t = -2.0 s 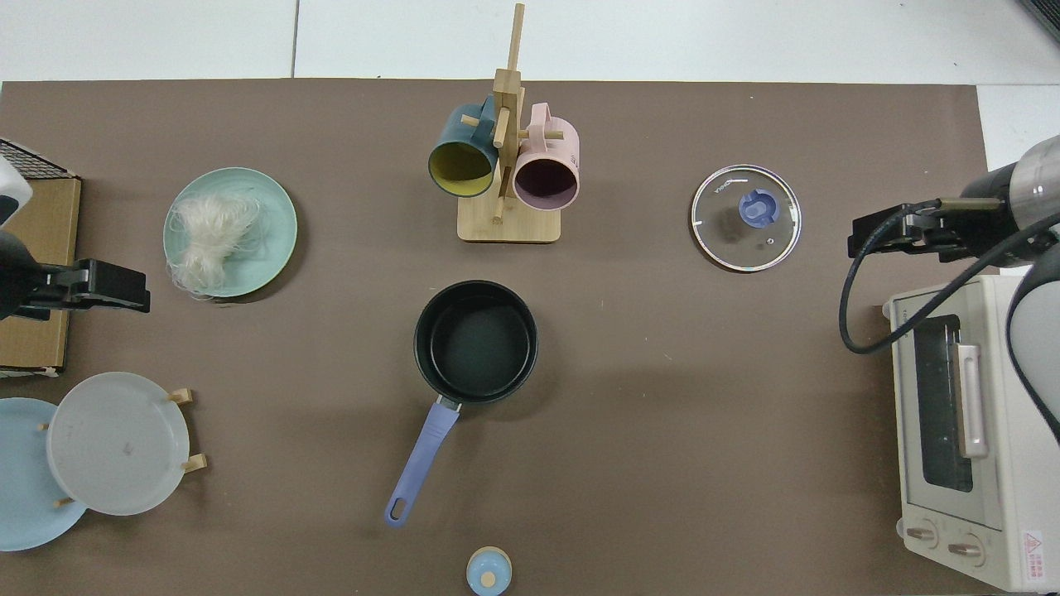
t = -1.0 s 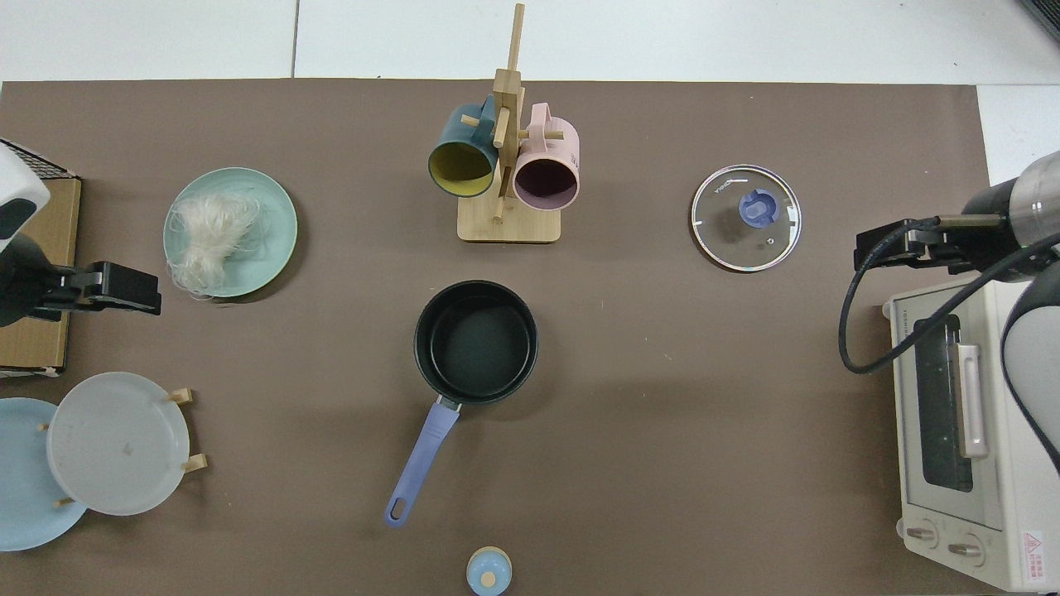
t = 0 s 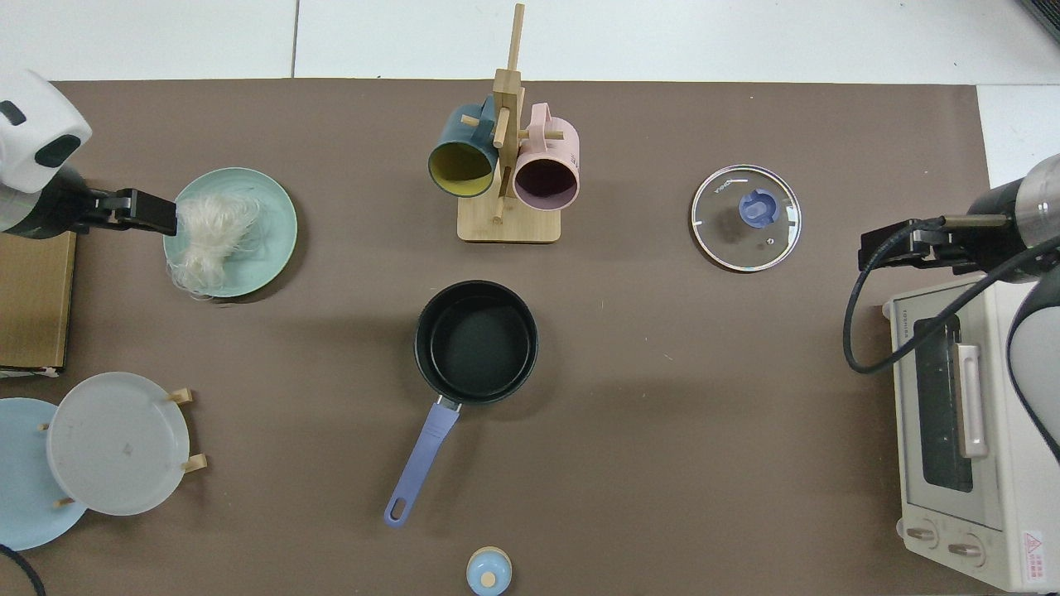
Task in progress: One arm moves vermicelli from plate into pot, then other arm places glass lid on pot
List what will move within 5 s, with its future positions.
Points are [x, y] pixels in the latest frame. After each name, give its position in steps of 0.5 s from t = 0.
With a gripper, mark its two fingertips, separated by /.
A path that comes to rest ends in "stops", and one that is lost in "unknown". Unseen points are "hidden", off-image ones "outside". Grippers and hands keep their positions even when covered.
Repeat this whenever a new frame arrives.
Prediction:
white vermicelli bundle: [212, 242] [212, 242] [212, 242] [212, 242] [212, 242] [209, 240] [166, 228] [133, 241] [122, 259] [126, 271] [131, 279]
glass lid with blue knob: [745, 217] [745, 217] [745, 217] [745, 217] [745, 217] [745, 217] [745, 217] [745, 217] [745, 212] [750, 199] [784, 221]
robot's left gripper: [169, 225]/[87, 224] [199, 208]/[127, 205] [224, 223]/[159, 221] [251, 251]/[191, 248] [245, 246]/[199, 244] [229, 245]/[212, 244] [193, 236]/[174, 235] [160, 253]/[139, 252] [149, 274]/[126, 272] [163, 284]/[140, 282] [166, 290]/[143, 289]
robot's right gripper: [961, 265]/[872, 260] [958, 257]/[869, 253] [886, 173]/[809, 170] [830, 158]/[765, 155] [790, 171]/[732, 170] [792, 204]/[733, 203] [790, 204]/[732, 204] [786, 206]/[733, 205] [778, 206]/[739, 206] [787, 187]/[744, 187] [829, 207]/[778, 208]

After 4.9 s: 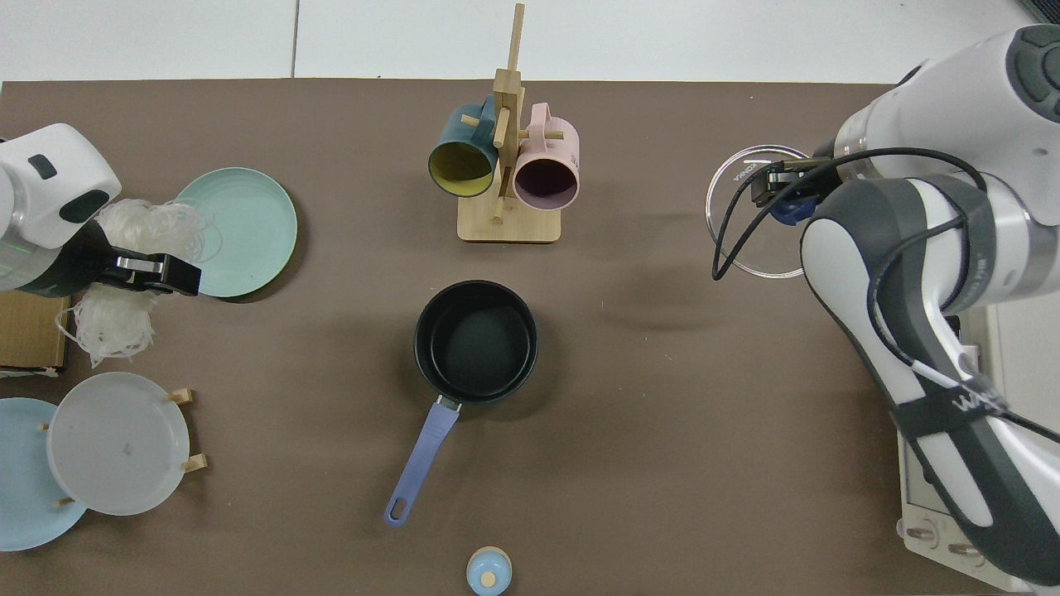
white vermicelli bundle: [131, 278] [131, 280] [132, 282] [260, 308] [387, 339] [468, 364] hidden hidden [480, 359] stops
glass lid with blue knob: [773, 212] [809, 246] [818, 273] [819, 273] [822, 273] [823, 273] [823, 273] [823, 273] [818, 274] [732, 291] [602, 325]
robot's left gripper: [167, 290]/[143, 289] [167, 291]/[143, 290] [168, 292]/[145, 291] [291, 318]/[267, 319] [432, 347]/[411, 349] [469, 364]/[450, 365] [492, 370]/[476, 370] [503, 371]/[469, 369] [497, 356]/[430, 355] [385, 301]/[309, 302] [310, 301]/[225, 306]
robot's right gripper: [815, 197]/[766, 197] [860, 235]/[805, 235] [869, 259]/[813, 259] [869, 259]/[813, 259] [873, 259]/[817, 259] [874, 259]/[818, 259] [874, 260]/[819, 259] [874, 260]/[819, 259] [872, 260]/[817, 260] [780, 278]/[724, 273] [638, 315]/[583, 311]

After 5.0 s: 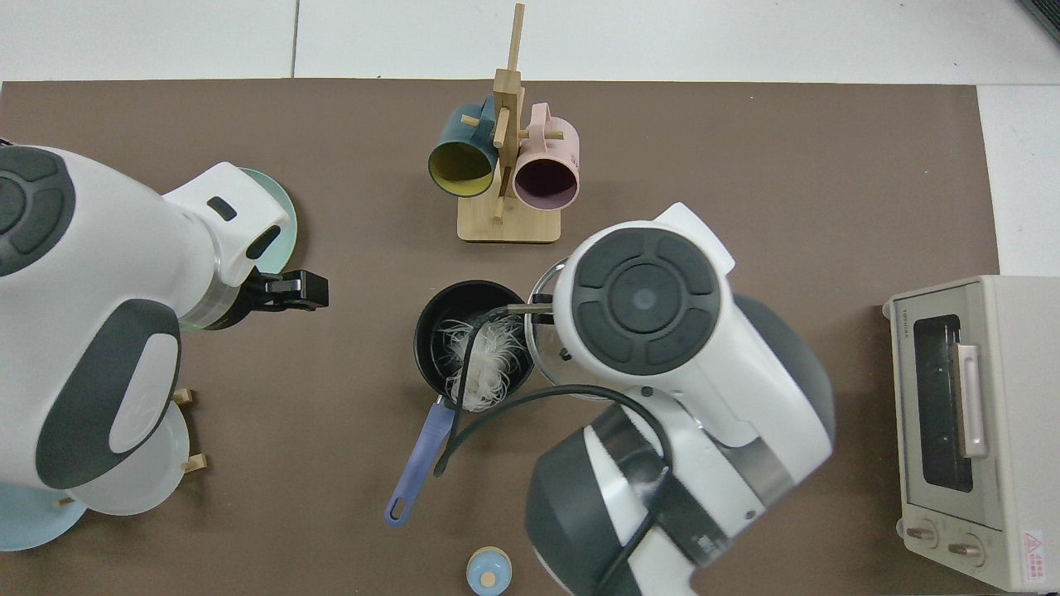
glass lid with blue knob: [596, 326] hidden hidden [470, 362] [468, 343] [471, 338] stops
robot's left gripper: [308, 302]/[222, 307] [214, 306]/[127, 310] stops
robot's right gripper: [635, 315]/[579, 311] [538, 321]/[487, 313] [498, 361]/[450, 352] [494, 364]/[447, 356] [501, 339]/[455, 331] [505, 331]/[460, 324] [503, 333]/[458, 326] [506, 335]/[461, 328] [507, 336]/[462, 329] stops

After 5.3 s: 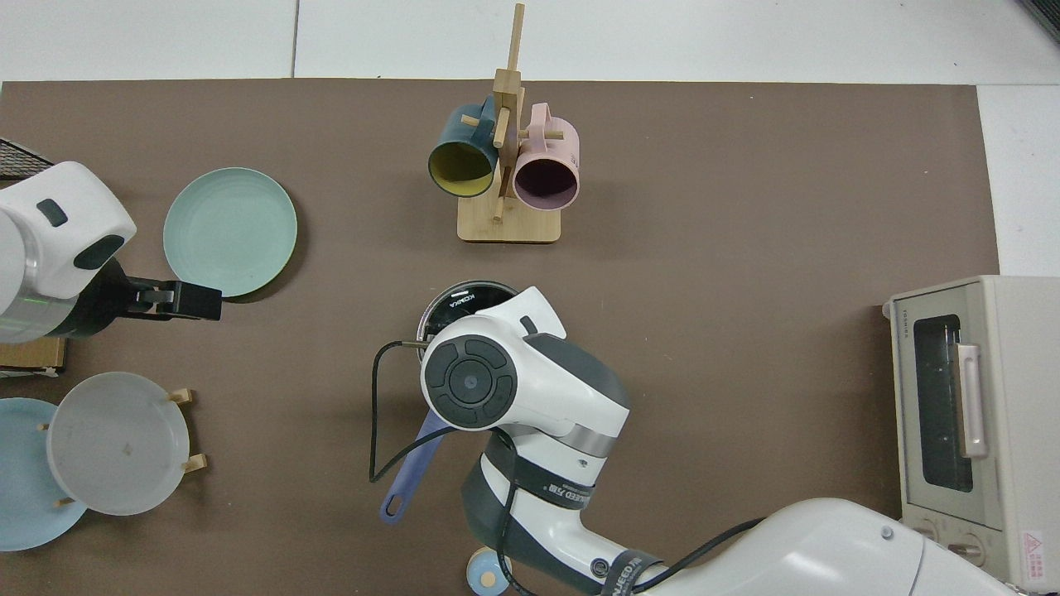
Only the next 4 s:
robot's right gripper: [521, 344]/[459, 331] [511, 341]/[447, 326] [524, 352]/[453, 337] [694, 323]/[605, 309] [852, 318]/[757, 303] [901, 308]/[807, 295] [901, 300]/[807, 294] [895, 301]/[802, 294] [908, 300]/[817, 290]

